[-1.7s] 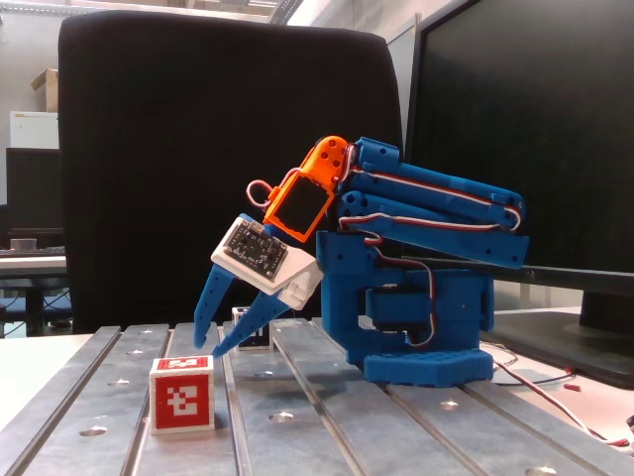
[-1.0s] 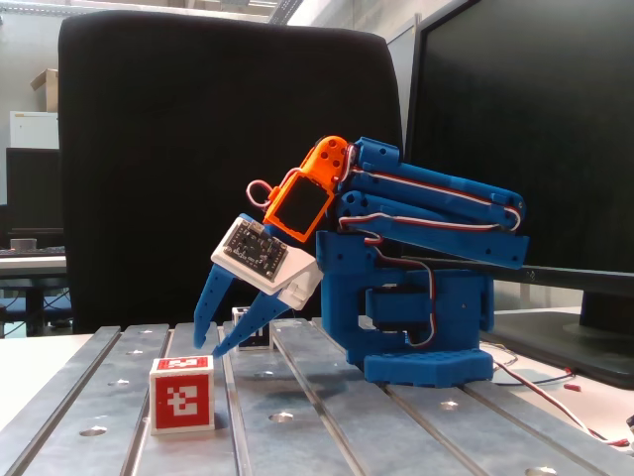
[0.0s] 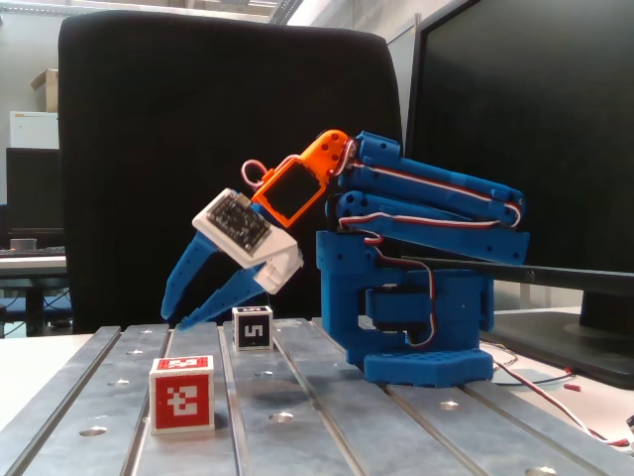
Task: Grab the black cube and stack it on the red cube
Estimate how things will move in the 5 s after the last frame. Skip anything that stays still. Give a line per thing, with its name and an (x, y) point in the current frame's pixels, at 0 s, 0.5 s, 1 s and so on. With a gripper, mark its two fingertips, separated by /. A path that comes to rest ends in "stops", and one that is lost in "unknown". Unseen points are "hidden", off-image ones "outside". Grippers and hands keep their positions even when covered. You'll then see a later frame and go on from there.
gripper: (174, 326)/(168, 321) (170, 285)/(163, 282) (182, 256)/(175, 255) (231, 260)/(225, 260) (260, 280)/(254, 280) (270, 291)/(260, 292) (280, 298)/(239, 301) (278, 311)/(238, 316) (277, 326)/(237, 330) (276, 341)/(235, 345) (274, 342)/(233, 346)

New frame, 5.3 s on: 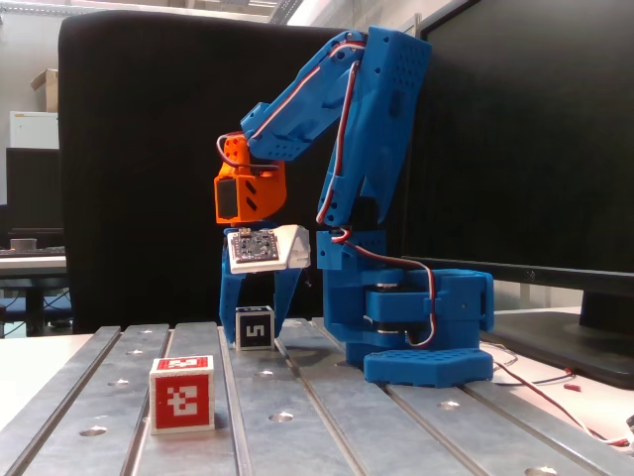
black cube: (255, 328) (251, 324) (235, 301) (219, 279) (164, 258) (182, 268) (194, 302) (191, 308) (188, 317) (185, 325) (186, 331)
gripper: (274, 342)/(246, 344) (275, 342)/(247, 344) (272, 328)/(244, 331) (236, 294)/(207, 296) (184, 274)/(148, 275) (202, 286)/(159, 288) (224, 321)/(179, 327) (217, 328)/(170, 332) (211, 342)/(165, 346) (211, 342)/(164, 346) (215, 351)/(168, 356)

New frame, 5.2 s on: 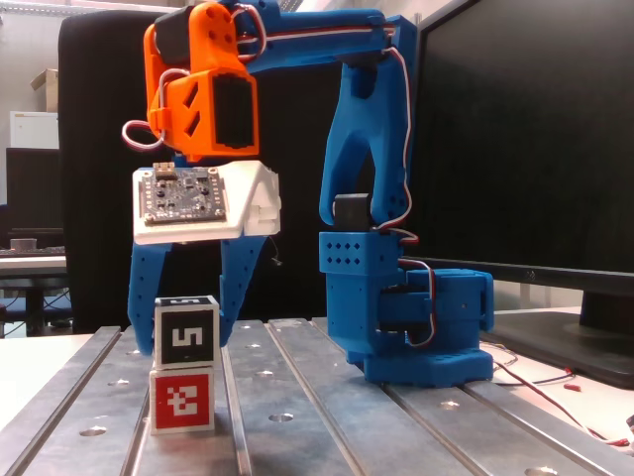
gripper: (217, 351)/(171, 356) (217, 352)/(170, 356) (216, 353)/(151, 359) (220, 339)/(140, 348) (206, 261)/(123, 264) (174, 241)/(133, 240) (122, 243)/(101, 240) (154, 275)/(135, 272) (172, 307)/(155, 300) (183, 321)/(168, 312) (187, 314)/(174, 305)

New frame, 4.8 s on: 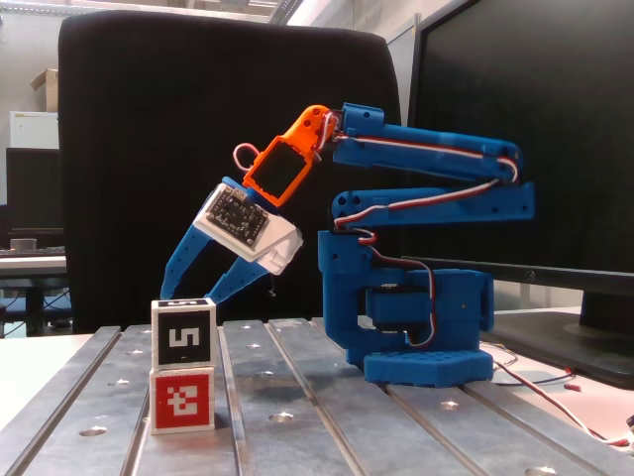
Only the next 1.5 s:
gripper: (185, 315)/(171, 305) (193, 326)/(193, 325) (201, 345)/(201, 345) (210, 351)/(210, 351)

